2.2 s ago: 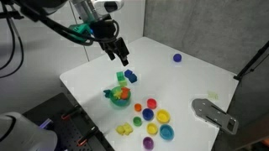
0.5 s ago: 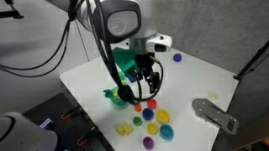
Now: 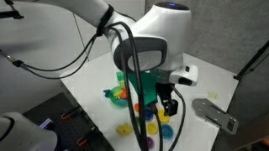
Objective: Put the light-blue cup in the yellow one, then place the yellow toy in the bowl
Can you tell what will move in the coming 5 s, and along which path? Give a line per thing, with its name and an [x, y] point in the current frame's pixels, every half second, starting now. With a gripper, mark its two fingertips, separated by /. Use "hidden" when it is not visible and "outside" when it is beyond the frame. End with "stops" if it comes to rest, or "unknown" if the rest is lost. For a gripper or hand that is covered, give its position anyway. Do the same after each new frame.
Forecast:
gripper: [166, 114]/[155, 97] [170, 119]/[159, 102] [173, 128]/[164, 109] [177, 139]/[169, 121] [178, 145]/[170, 128] [175, 148]/[168, 131] [173, 147]/[169, 137] [173, 141]/[172, 139] [178, 133]/[177, 131] [174, 123]/[173, 121] [169, 118]/[168, 116]

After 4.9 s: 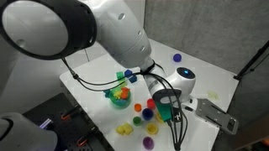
large yellow cup: [163, 116] [163, 118] [163, 118] [163, 118] [163, 118] [164, 118] [165, 119] stops
gripper: [170, 119]/[169, 117] [168, 120]/[166, 115] [170, 123]/[164, 111] [169, 114]/[163, 102] [166, 111]/[160, 99] [165, 115]/[158, 103] [166, 117]/[158, 105] [170, 117]/[162, 105] [174, 118]/[166, 106] stops

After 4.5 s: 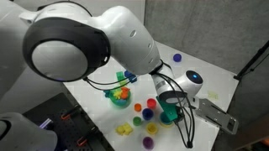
yellow toy: [124, 129] [124, 129] [124, 129] [124, 129] [124, 129] [124, 129] [124, 129] [124, 129] [124, 129] [124, 129] [125, 120]
gripper: [174, 118]/[166, 106] [173, 119]/[165, 107] [173, 119]/[165, 106] [167, 113]/[159, 102] [153, 113]/[145, 103] [141, 119]/[134, 107] [136, 122]/[129, 110] [134, 124]/[127, 113] [130, 130]/[123, 119] [128, 133]/[124, 126] [129, 127]/[125, 122]

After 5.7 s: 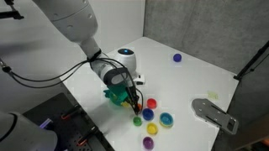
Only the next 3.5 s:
yellow toy: [126, 103] [120, 96] [117, 97] stops
gripper: [133, 105]/[128, 100] [126, 94]/[121, 90] [127, 97]/[118, 90] [128, 98]/[119, 91] [126, 96]/[118, 86] [124, 94]/[115, 84] [120, 89]/[109, 79] [113, 79]/[102, 70]

